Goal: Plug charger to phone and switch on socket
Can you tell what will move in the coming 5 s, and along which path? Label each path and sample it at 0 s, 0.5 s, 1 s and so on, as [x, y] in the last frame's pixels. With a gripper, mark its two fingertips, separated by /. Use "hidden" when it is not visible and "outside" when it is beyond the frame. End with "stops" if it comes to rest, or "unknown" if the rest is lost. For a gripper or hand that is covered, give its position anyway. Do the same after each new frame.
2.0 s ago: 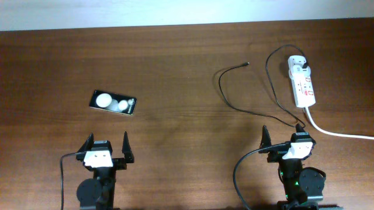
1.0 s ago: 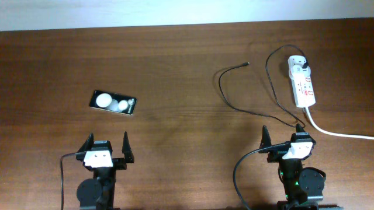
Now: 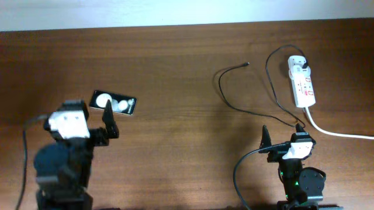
black smartphone: [113, 103] [113, 103] [113, 103] [113, 103] [113, 103] [117, 103] [148, 103] [178, 104] stops
robot's left gripper: [69, 107]/[107, 104] [100, 102]/[128, 90] [106, 109]/[122, 87] [104, 107]/[117, 85] [104, 107]/[116, 86] [111, 113]/[120, 94] [133, 104]/[147, 93] [168, 105]/[191, 98] [164, 104]/[188, 99] [168, 104]/[186, 99] [166, 109]/[190, 103]

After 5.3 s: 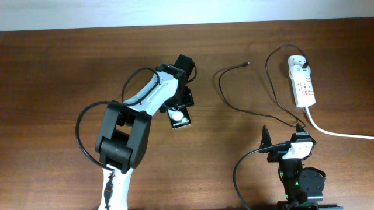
black smartphone: [176, 108] [175, 103] [161, 65] [166, 85] [173, 102] [186, 108] [189, 108] [192, 107] stops
robot's left gripper: [167, 110]/[186, 106] [166, 104]/[185, 100] [149, 67]/[172, 64] [128, 80]/[155, 77] [161, 109]/[183, 103] [171, 107]/[187, 95] [187, 115]/[195, 98] stops
robot's right gripper: [265, 127]/[297, 125] [265, 127]/[297, 125] [265, 127]/[297, 125] [265, 127]/[297, 125] [265, 127]/[296, 125] [265, 127]/[297, 125] [265, 127]/[296, 125] [244, 137]/[259, 132] [237, 153]/[240, 146] [258, 132]/[280, 136] [178, 123]/[211, 121]

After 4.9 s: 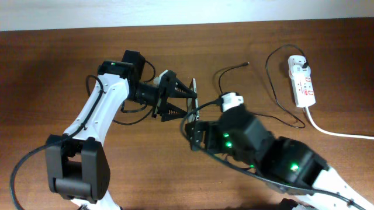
black smartphone: [193, 107] [192, 107] [190, 106] [185, 105] [199, 98] [222, 89] [200, 109] [179, 113] [167, 116] [169, 119] [171, 119]
robot's left gripper: [189, 114]/[195, 97] [189, 114]/[195, 96] [189, 114]/[195, 96] [186, 112]/[192, 94] [172, 108]/[180, 86] [77, 159]/[115, 155] [99, 144]/[119, 127] [148, 124]/[153, 106] [158, 126]/[162, 106] [167, 126]/[169, 114] [168, 121]/[169, 114]
robot's right gripper: [191, 127]/[221, 126] [181, 116]/[203, 115] [182, 121]/[191, 121] [185, 117]/[188, 117] [187, 121]/[187, 121] [216, 101]/[217, 101] [200, 118]/[201, 118] [187, 116]/[187, 116] [174, 125]/[174, 126] [175, 124]/[175, 124] [172, 126]/[172, 126]

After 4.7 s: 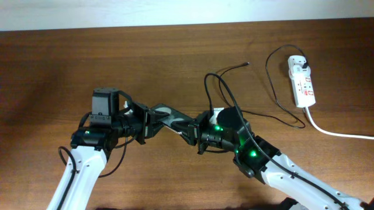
black smartphone: [170, 120] [172, 118] [164, 124] [197, 128] [185, 136] [184, 136] [185, 135] [185, 133] [185, 132] [191, 124] [200, 93]
black charger cable: [268, 93] [268, 93] [268, 93] [268, 93] [268, 93] [268, 93] [270, 107] [269, 110] [268, 111] [272, 107] [265, 124]
robot's left gripper: [166, 121]/[167, 115] [170, 115]/[170, 114] [162, 122]/[162, 122] [199, 124]/[199, 124] [187, 135]/[187, 135] [185, 135]/[185, 135] [185, 134]/[186, 134] [186, 132]/[186, 131] [186, 131]/[186, 131] [190, 124]/[190, 124] [202, 88]/[202, 88]
robot's right gripper: [173, 126]/[173, 126] [173, 122]/[173, 124] [199, 137]/[218, 149] [240, 140]/[263, 153] [236, 63]/[259, 76] [231, 63]/[240, 70] [241, 110]/[243, 111] [226, 108]/[233, 109] [225, 113]/[232, 113] [233, 98]/[233, 98] [217, 159]/[217, 159]

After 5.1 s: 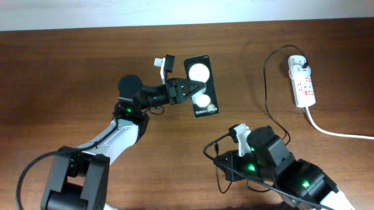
black smartphone: [202, 86] [207, 95] [207, 96] [207, 96] [206, 95] [206, 93] [207, 94] [210, 98] [224, 97] [203, 100] [195, 110]
black charger cable: [263, 128] [261, 123] [260, 122] [261, 123] [260, 122] [260, 121] [259, 120] [259, 121] [265, 118] [259, 120] [257, 123]
robot's left gripper: [203, 85]/[203, 85] [209, 93]/[209, 93] [209, 94]/[209, 94] [209, 95]/[209, 94] [209, 94]/[209, 94] [208, 93]/[208, 93] [210, 96]/[210, 96] [213, 99]/[213, 100] [216, 96]/[216, 96] [203, 96]/[203, 96] [195, 111]/[200, 110]
robot's right gripper: [215, 161]/[215, 161] [211, 146]/[211, 146] [207, 144]/[208, 144] [209, 146]/[209, 146] [209, 143]/[209, 143] [209, 140]/[209, 140] [206, 136]/[207, 136] [207, 140]/[210, 139] [230, 156]/[252, 145] [257, 175]/[285, 160] [257, 174]/[286, 160]

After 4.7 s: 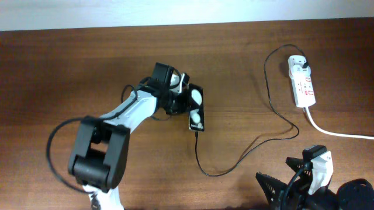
robot's left gripper: [197, 105]/[197, 105] [192, 113]/[204, 109] [183, 113]/[203, 107] [129, 92]/[155, 87] [67, 183]/[106, 175] [54, 209]/[95, 200] outside outside stops
robot's right gripper: [257, 174]/[286, 160] [257, 174]/[285, 160] [257, 174]/[285, 160] [255, 172]/[283, 160] [254, 155]/[257, 156] [322, 116]/[322, 116] [319, 75]/[319, 75] [315, 75]/[315, 75] [303, 83]/[304, 83] [306, 81]/[306, 81] [314, 74]/[314, 74]

